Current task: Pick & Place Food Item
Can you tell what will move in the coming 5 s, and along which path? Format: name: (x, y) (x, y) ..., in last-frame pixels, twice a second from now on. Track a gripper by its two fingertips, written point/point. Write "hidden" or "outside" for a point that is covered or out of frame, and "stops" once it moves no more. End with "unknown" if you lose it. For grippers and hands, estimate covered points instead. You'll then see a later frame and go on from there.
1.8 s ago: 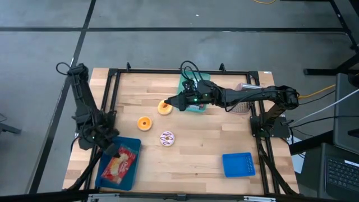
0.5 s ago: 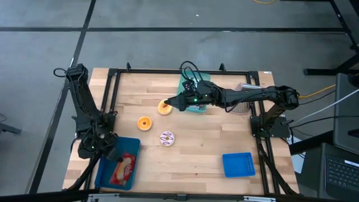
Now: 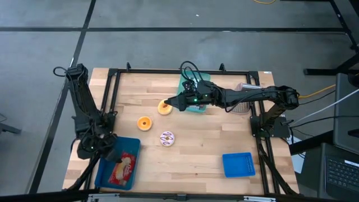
donut with blue drizzle: (145, 123) (145, 123) (145, 123) (145, 123) (145, 123) hidden (145, 122) (144, 114) (143, 104) (142, 94) (153, 92)
robot's left gripper: (119, 160)/(122, 163) (113, 155)/(117, 158) (122, 132)/(124, 139) (139, 124)/(139, 133) (144, 124)/(144, 132) (147, 127)/(146, 133) (146, 127)/(147, 131) (146, 125)/(146, 125) (148, 118)/(148, 118) (137, 94)/(137, 94) (142, 89)/(142, 89)
robot's right gripper: (164, 102)/(167, 100) (164, 102)/(167, 99) (164, 102)/(167, 99) (164, 101)/(167, 99) (164, 103)/(167, 101) (165, 104)/(167, 101) (165, 104)/(167, 102) (165, 104)/(167, 102) (165, 104)/(167, 101) (164, 101)/(164, 97) (162, 92)/(161, 86)

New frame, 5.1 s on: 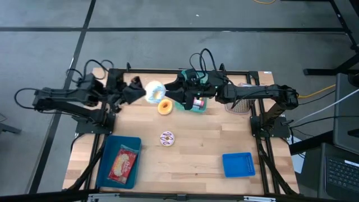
donut with blue drizzle: (155, 92) (156, 91) (151, 90) (156, 92) (155, 88) (156, 88) (159, 89) (162, 90) (174, 117) (186, 144) (203, 155)
robot's left gripper: (147, 91)/(147, 91) (149, 89)/(149, 89) (137, 85)/(137, 85) (149, 90)/(149, 90) (147, 85)/(147, 85) (148, 85)/(148, 85) (149, 85)/(149, 85) (155, 87)/(155, 87) (151, 86)/(148, 87) (138, 84)/(133, 87) (135, 86)/(131, 89)
robot's right gripper: (162, 93)/(161, 87) (163, 99)/(161, 93) (164, 93)/(162, 87) (166, 92)/(162, 86) (170, 93)/(164, 87) (169, 92)/(163, 85) (168, 89)/(163, 82) (167, 88)/(164, 83) (166, 87)/(166, 87) (172, 131)/(172, 131) (210, 158)/(210, 158)

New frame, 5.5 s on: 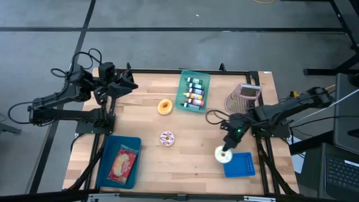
donut with blue drizzle: (223, 154) (232, 159) (237, 164) (237, 164) (233, 167) stops
robot's left gripper: (137, 87)/(132, 90) (141, 86)/(137, 89) (144, 88)/(140, 91) (145, 88)/(141, 91) (145, 88)/(141, 91) (145, 88)/(141, 91) (145, 88)/(142, 91) (152, 94)/(152, 96) (148, 98)/(149, 102) (146, 98)/(147, 101) (145, 99)/(146, 103)
robot's right gripper: (223, 151)/(223, 151) (233, 156)/(233, 156) (237, 161)/(237, 160) (235, 161)/(237, 160) (236, 164)/(240, 161) (233, 163)/(237, 161) (219, 154)/(222, 155) (183, 131)/(187, 130) (173, 143)/(179, 141) (169, 141)/(175, 139) (169, 136)/(176, 135)

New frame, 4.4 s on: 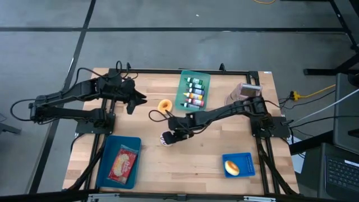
donut with purple drizzle: (167, 139) (167, 139) (167, 139) (166, 139) (168, 138) (205, 137) (234, 158) (239, 164) (239, 164) (238, 162) (237, 159)
robot's right gripper: (168, 143)/(174, 141) (170, 137)/(176, 135) (170, 136)/(175, 135) (169, 137)/(172, 137) (165, 135)/(165, 135) (212, 137)/(212, 137) (239, 156)/(239, 156) (242, 161)/(242, 161) (241, 163)/(241, 163) (240, 158)/(240, 158) (238, 156)/(239, 156)

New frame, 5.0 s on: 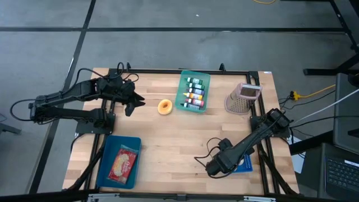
donut with purple drizzle: (237, 159) hidden hidden hidden hidden (217, 158) stops
small blue basket: (236, 160) (233, 159) (228, 160) (221, 159) stops
robot's left gripper: (144, 100)/(145, 104) (144, 99)/(145, 103) (144, 99)/(145, 103) (144, 99)/(145, 103) (144, 99)/(145, 103) (147, 93)/(149, 96) (137, 81)/(140, 84) (111, 82)/(112, 85) (128, 90)/(129, 92) (134, 94)/(136, 96) (132, 91)/(134, 92)
robot's right gripper: (238, 156)/(239, 156) (234, 156)/(236, 155) (225, 161)/(233, 155) (204, 163)/(211, 159) (194, 162)/(201, 158) (179, 127)/(187, 124) (174, 110)/(178, 103) (170, 115)/(173, 109) (170, 110)/(172, 104) stops

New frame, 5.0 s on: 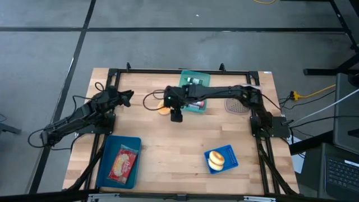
robot's right gripper: (171, 112)/(171, 105) (160, 112)/(161, 105) (165, 116)/(166, 110) (161, 113)/(162, 106) (164, 114)/(165, 108) (164, 112)/(164, 112) (159, 107)/(159, 107) (159, 109)/(161, 104) (162, 112)/(164, 107) (165, 113)/(168, 109) (166, 111)/(166, 111)

